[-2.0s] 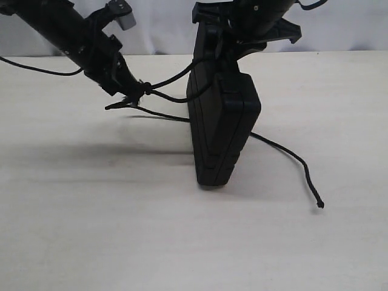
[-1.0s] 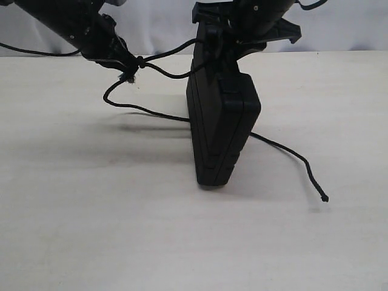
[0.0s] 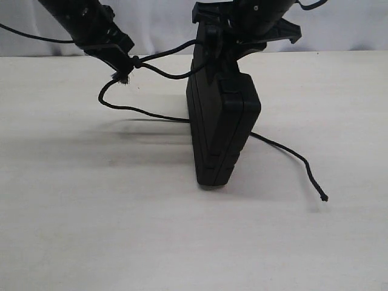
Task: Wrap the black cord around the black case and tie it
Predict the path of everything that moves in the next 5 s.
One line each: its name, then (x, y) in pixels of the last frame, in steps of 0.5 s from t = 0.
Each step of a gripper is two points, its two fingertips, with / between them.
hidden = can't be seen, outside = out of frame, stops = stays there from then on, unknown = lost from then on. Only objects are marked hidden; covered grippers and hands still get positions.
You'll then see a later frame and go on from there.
black cord: (192, 106) (191, 116) (190, 137) (190, 152) (190, 152) (190, 152) (187, 144) (181, 126) (183, 113) (186, 104) (198, 112)
robot's left gripper: (128, 71)/(129, 72) (135, 76)/(136, 77) (113, 108)/(113, 109) (107, 137)/(102, 158) (142, 152)/(132, 177) (132, 158)/(125, 175) (124, 170)/(121, 177) (97, 112)/(99, 118) (119, 82)/(122, 88) (122, 70)/(124, 76) (150, 92)/(151, 98)

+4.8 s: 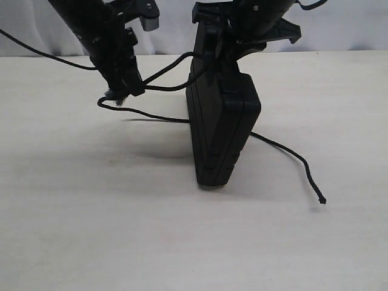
black cord: (195, 112) (203, 112) (206, 113) (216, 111) (223, 107) (222, 109) (221, 112) (221, 112) (221, 112) (224, 112) (230, 110)
robot's left gripper: (140, 87)/(141, 93) (160, 83)/(162, 89) (165, 89)/(166, 96) (187, 72)/(190, 79) (202, 60)/(205, 65) (185, 59)/(193, 78) (179, 47)/(192, 82) (173, 70)/(178, 105) (175, 76)/(180, 110) (184, 78)/(187, 92) (214, 65)/(215, 66)

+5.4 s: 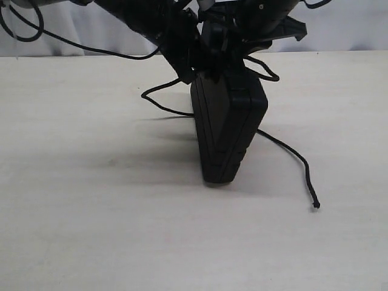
black case: (226, 108) (224, 108) (225, 108) (225, 108) (225, 108) (224, 108) (223, 109) (222, 108) (222, 108) (219, 109) (209, 112)
black cord: (235, 109) (232, 111) (232, 111) (232, 111) (232, 111) (233, 110) (232, 110) (231, 110) (230, 110) (227, 111) (221, 112)
robot's left gripper: (213, 59)/(216, 69) (188, 60)/(191, 89) (195, 59)/(200, 81) (192, 73)/(199, 97) (188, 77)/(189, 81) (208, 73)/(208, 74) (198, 75)/(199, 76) (198, 76)/(198, 77) (201, 77)/(201, 79) (174, 66)/(182, 96) (154, 77)/(163, 110)
robot's right gripper: (221, 54)/(234, 57) (218, 54)/(232, 56) (219, 54)/(233, 56) (225, 54)/(238, 56) (225, 56)/(238, 58) (214, 58)/(228, 60) (210, 60)/(223, 61) (208, 59)/(222, 60) (207, 60)/(220, 60) (204, 60)/(217, 61) (191, 64)/(204, 65)

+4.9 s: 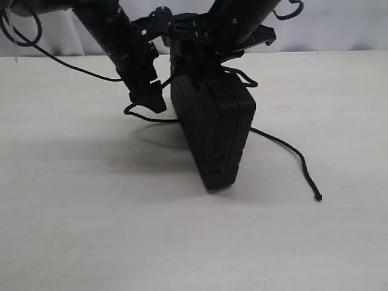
black case: (210, 112) (206, 113) (206, 113) (206, 113) (207, 113) (205, 113) stops
robot's left gripper: (159, 80)/(166, 109) (148, 42)/(160, 79) (141, 72)/(150, 106) (154, 82)/(156, 89) (170, 94)/(171, 94) (165, 100)/(165, 101) (165, 100)/(165, 101) (176, 95)/(176, 96) (174, 88)/(175, 103) (161, 79)/(165, 101) (176, 84)/(177, 85)
robot's right gripper: (196, 63)/(209, 64) (192, 64)/(205, 65) (192, 65)/(205, 65) (192, 65)/(205, 65) (193, 65)/(206, 66) (191, 66)/(204, 66) (182, 51)/(203, 54) (183, 52)/(204, 54) (184, 57)/(205, 58) stops

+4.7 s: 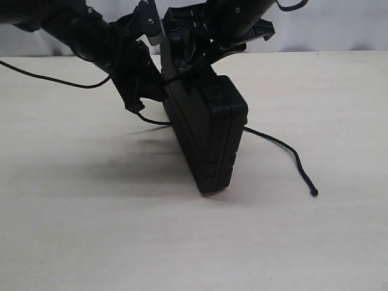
black case: (202, 113) (204, 113) (188, 118) (172, 128) (170, 153) (170, 158) stops
black cord: (218, 113) (219, 112) (212, 119) (206, 132) (205, 146) (206, 148) (206, 148) (206, 147) (206, 144) (200, 134) (187, 118)
robot's left gripper: (164, 84)/(166, 98) (179, 84)/(179, 85) (154, 64)/(161, 87) outside outside (105, 13)/(110, 16) (175, 127)/(174, 133) (190, 140)/(198, 159) (193, 138)/(193, 139) (191, 121)/(191, 122) (197, 134)/(197, 135)
robot's right gripper: (185, 59)/(206, 61) (185, 60)/(207, 61) (185, 68)/(199, 69) (124, 108)/(138, 108) (112, 145)/(129, 142) (155, 95)/(185, 87) (266, 124)/(294, 124) (296, 135)/(323, 139) (293, 149)/(319, 152) (303, 157)/(310, 157) (255, 72)/(257, 73)

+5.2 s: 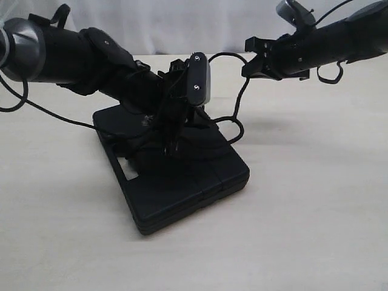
black cord: (187, 116) (181, 110) (179, 109) (181, 113) (182, 114) (182, 114) (180, 111) (182, 113) stops
robot's left gripper: (208, 125)/(208, 127) (204, 98)/(204, 99) (202, 95)/(203, 96) (197, 77)/(206, 107) (221, 94)/(240, 117) (208, 118)/(228, 137) (206, 114)/(217, 122) (210, 115)/(220, 124) (208, 124)/(218, 134) (202, 129)/(206, 135) (202, 127)/(203, 127)
robot's right gripper: (244, 73)/(246, 74) (224, 88)/(226, 89) (223, 93)/(224, 94) (225, 98)/(226, 99) (225, 100)/(226, 101) (225, 100)/(226, 101) (225, 100)/(226, 101) (227, 102)/(228, 103) (227, 102)/(228, 103) (227, 102)/(228, 103) (223, 99)/(230, 102)

